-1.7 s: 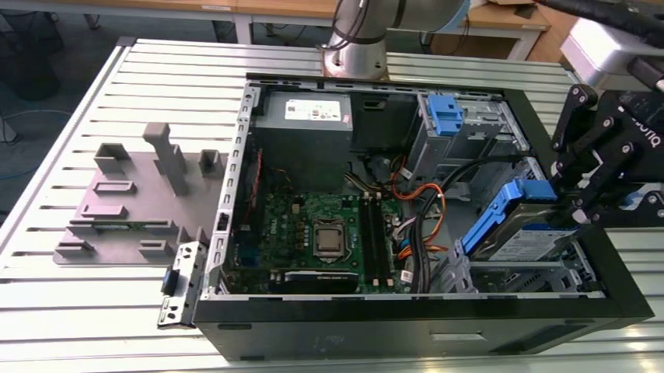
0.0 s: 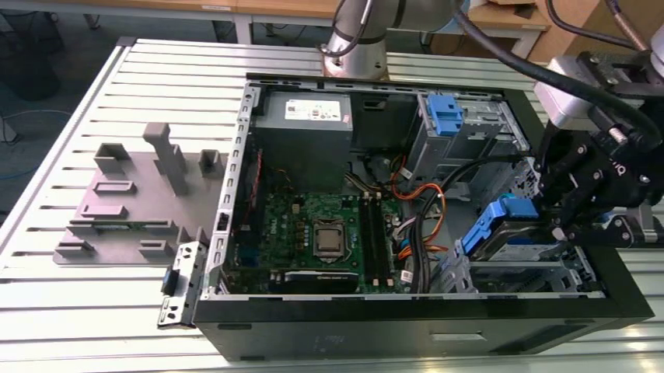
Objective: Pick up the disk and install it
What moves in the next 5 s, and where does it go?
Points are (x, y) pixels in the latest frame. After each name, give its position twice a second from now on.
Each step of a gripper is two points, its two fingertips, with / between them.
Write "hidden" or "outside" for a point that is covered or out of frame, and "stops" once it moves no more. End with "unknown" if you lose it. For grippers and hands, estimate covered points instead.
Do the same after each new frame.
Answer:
hard disk in blue caddy: (514, 239) (509, 244) (507, 246) (501, 252) (492, 264) stops
black robot gripper: (530, 234)/(526, 220) (525, 239)/(521, 224) (523, 242)/(519, 227) (522, 245)/(517, 224) (523, 249)/(517, 217) (523, 249)/(517, 217) (520, 250)/(515, 218) (516, 250)/(510, 218) (511, 249)/(506, 216) stops

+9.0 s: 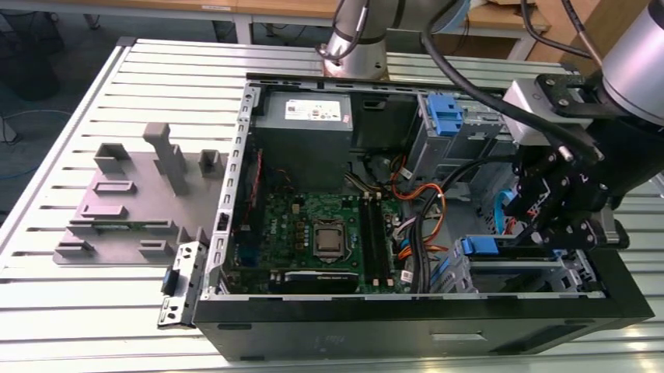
black robot gripper: (511, 242)/(506, 210) (514, 240)/(508, 208) (516, 237)/(510, 206) (517, 234)/(511, 202) (517, 231)/(510, 200) (518, 230)/(512, 199) (519, 228)/(513, 197) (520, 227)/(514, 195) stops

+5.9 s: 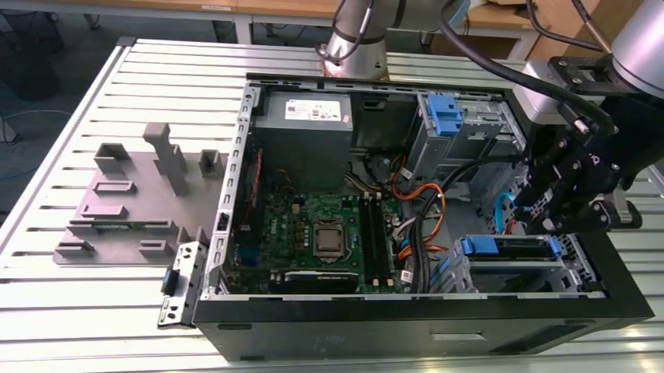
black robot gripper: (524, 227)/(518, 196) (523, 231)/(516, 200) (522, 234)/(516, 203) (522, 234)/(516, 203) (521, 233)/(516, 205) (519, 227)/(516, 215) stops

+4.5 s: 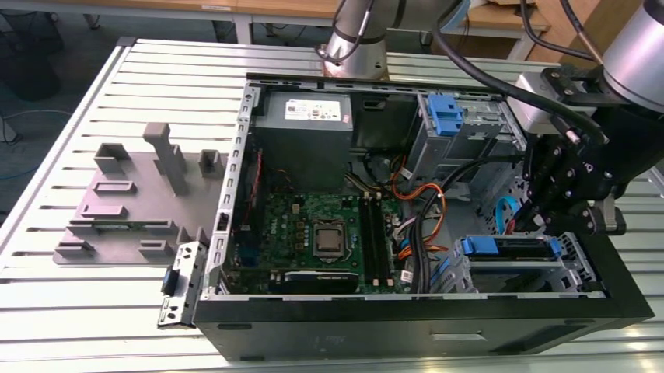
black robot gripper: (517, 225)/(515, 219) (516, 225)/(514, 219) (516, 226)/(513, 220) (515, 227)/(513, 220) (515, 227)/(513, 221) (515, 228)/(513, 222) (515, 231)/(513, 225) (516, 235)/(514, 229) (518, 239)/(515, 232) stops

